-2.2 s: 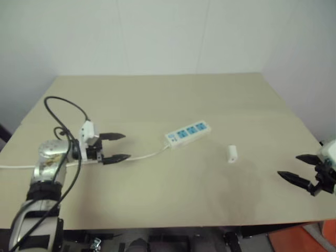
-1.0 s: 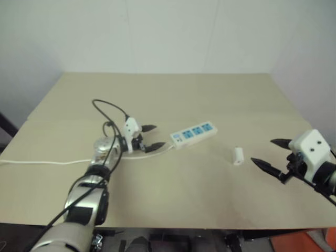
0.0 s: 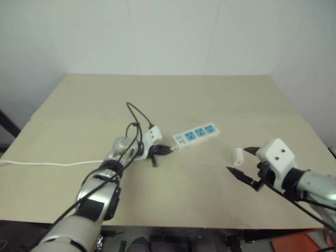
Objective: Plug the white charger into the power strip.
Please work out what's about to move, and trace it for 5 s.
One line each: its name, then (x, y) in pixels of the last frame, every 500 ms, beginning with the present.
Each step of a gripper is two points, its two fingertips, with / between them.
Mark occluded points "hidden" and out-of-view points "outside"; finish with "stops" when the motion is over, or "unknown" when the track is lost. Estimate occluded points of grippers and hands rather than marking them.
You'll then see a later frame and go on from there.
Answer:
white power strip with blue sockets: (196, 135) (187, 146) (180, 151) (181, 151) (180, 151) (181, 151) (181, 151) (180, 153) (178, 153) (177, 153) (175, 153)
white charger: (238, 156) (233, 155) (236, 156) (236, 156) (236, 156) (237, 156) (236, 156) (234, 155) (232, 154) (231, 153) (229, 153)
left gripper: (171, 148)/(173, 151) (159, 155)/(161, 160) (149, 156)/(153, 168) (154, 143)/(161, 162) (161, 146)/(167, 164) (162, 146)/(168, 163) (162, 147)/(167, 162) (161, 148)/(166, 164) (159, 148)/(165, 164) (158, 148)/(163, 164) (156, 149)/(161, 165)
right gripper: (244, 149)/(226, 167) (236, 149)/(221, 167) (232, 148)/(217, 166) (233, 147)/(217, 165) (233, 146)/(216, 164) (233, 145)/(217, 163) (231, 146)/(225, 164) (225, 153)/(242, 168) (221, 167)/(241, 174) (218, 165)/(237, 170) (216, 161)/(233, 164)

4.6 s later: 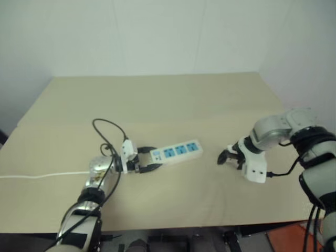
white power strip with blue sockets: (176, 153) (175, 153) (173, 154) (173, 154) (174, 156) (175, 162) (176, 169) stops
white charger: (230, 153) (228, 153) (226, 152) (219, 148) (206, 141) (189, 142) (171, 142) (167, 150) (167, 154) (169, 154) (168, 158)
left gripper: (158, 149)/(163, 164) (156, 149)/(161, 165) (154, 150)/(160, 166) (154, 150)/(160, 166) (155, 151)/(159, 167) (155, 155)/(158, 172) (156, 159)/(158, 177) stops
right gripper: (218, 164)/(237, 169) (215, 160)/(233, 163) (217, 152)/(226, 159) (215, 143)/(216, 155) (200, 137)/(201, 146) (183, 135)/(183, 143) (166, 133)/(165, 141) (162, 141)/(161, 149) (162, 146)/(161, 154) (164, 146)/(163, 154) (163, 149)/(162, 158)

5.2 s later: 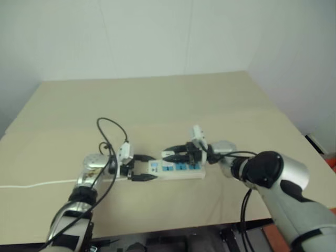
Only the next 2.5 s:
left gripper: (156, 160)/(158, 177) (155, 161)/(156, 178) (157, 161)/(158, 179) (154, 163)/(154, 182) (139, 163)/(138, 184) (123, 160)/(123, 180)
right gripper: (164, 151)/(162, 159) (161, 153)/(160, 162) (164, 153)/(163, 170) (174, 148)/(173, 168) (206, 146)/(207, 167) (240, 150)/(241, 173)

